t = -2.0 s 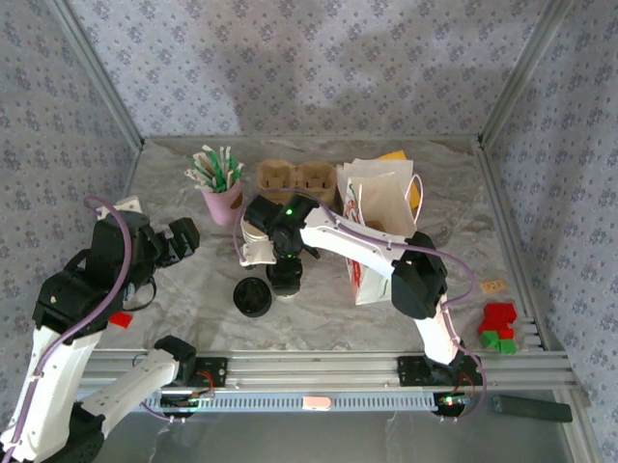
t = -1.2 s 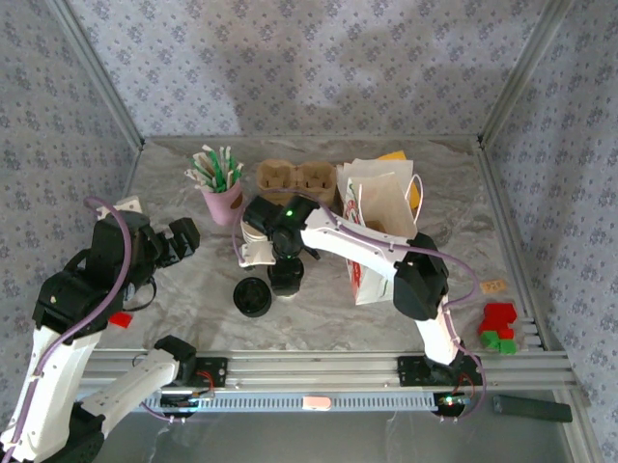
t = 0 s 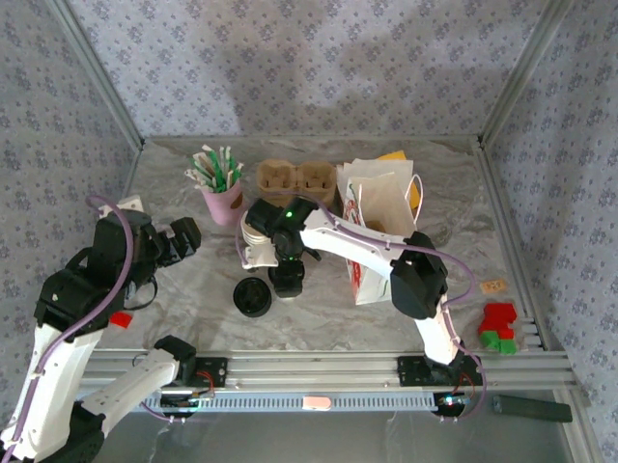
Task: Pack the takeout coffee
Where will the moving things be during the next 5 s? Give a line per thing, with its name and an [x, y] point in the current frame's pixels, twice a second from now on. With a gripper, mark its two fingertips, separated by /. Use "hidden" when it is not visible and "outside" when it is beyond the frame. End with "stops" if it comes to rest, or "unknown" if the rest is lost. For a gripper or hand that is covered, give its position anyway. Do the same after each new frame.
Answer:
coffee cup with black lid: [285, 279] [285, 279] [285, 279] [285, 278] [288, 274] [293, 267] [306, 252] [322, 241] [342, 239] [364, 241] [383, 239]
robot's left gripper: [147, 242]/[188, 226] [147, 242]/[188, 226] [148, 242]/[189, 226] [148, 242]/[189, 226] [149, 240]/[190, 224] [153, 238]/[194, 222] [157, 234]/[197, 219] [164, 230]/[204, 216] [171, 225]/[211, 211] [182, 220]/[222, 208] [188, 218]/[228, 207]
robot's right gripper: [286, 290]/[283, 256] [288, 290]/[285, 257] [289, 294]/[286, 260] [289, 292]/[286, 262] [291, 293]/[290, 264] [295, 282]/[295, 251] [308, 266]/[309, 232] [324, 257]/[326, 219] [343, 255]/[347, 213] [362, 256]/[370, 213] [385, 250]/[398, 209]

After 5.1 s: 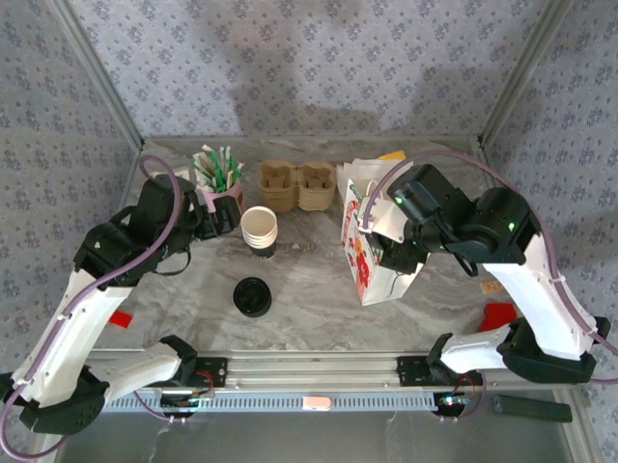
coffee cup with black lid: [386, 238] [388, 232] [390, 226] [392, 220] [390, 223] [388, 226] [386, 229] [388, 231] [391, 233] [392, 236] [391, 242]
robot's right gripper: [386, 251]/[399, 210] [398, 251]/[415, 210] [400, 244]/[419, 207] [388, 223]/[409, 189] [381, 222]/[409, 197] [371, 217]/[404, 201] [371, 228]/[404, 215] [377, 233]/[411, 223] [376, 237]/[410, 227] [375, 243]/[408, 233] [374, 252]/[407, 242]

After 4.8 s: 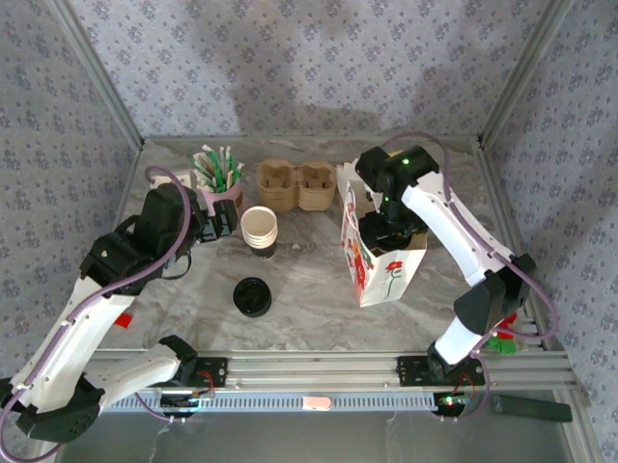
coffee cup with black lid: [392, 240] [391, 245] [388, 249] [385, 250] stops
robot's right gripper: [374, 247]/[407, 237] [375, 258]/[408, 248] [370, 264]/[402, 253] [367, 269]/[399, 258] stops

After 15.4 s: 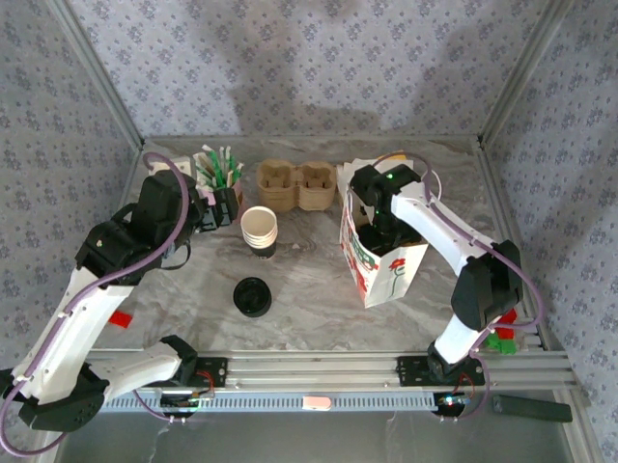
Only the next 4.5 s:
robot's left gripper: [182, 202]/[225, 196] [182, 202]/[225, 196] [183, 202]/[226, 196] [185, 201]/[228, 194] [186, 200]/[229, 194] [186, 200]/[229, 194] [185, 199]/[229, 193] [183, 198]/[227, 191] [182, 197]/[226, 190] [173, 193]/[218, 186]
robot's right gripper: [368, 258]/[403, 246] [367, 254]/[403, 241] [368, 249]/[404, 236] [368, 242]/[406, 228] [368, 235]/[406, 221] [368, 229]/[406, 214] [366, 219]/[405, 204] [365, 201]/[403, 187] [363, 192]/[400, 179] [364, 158]/[398, 147]

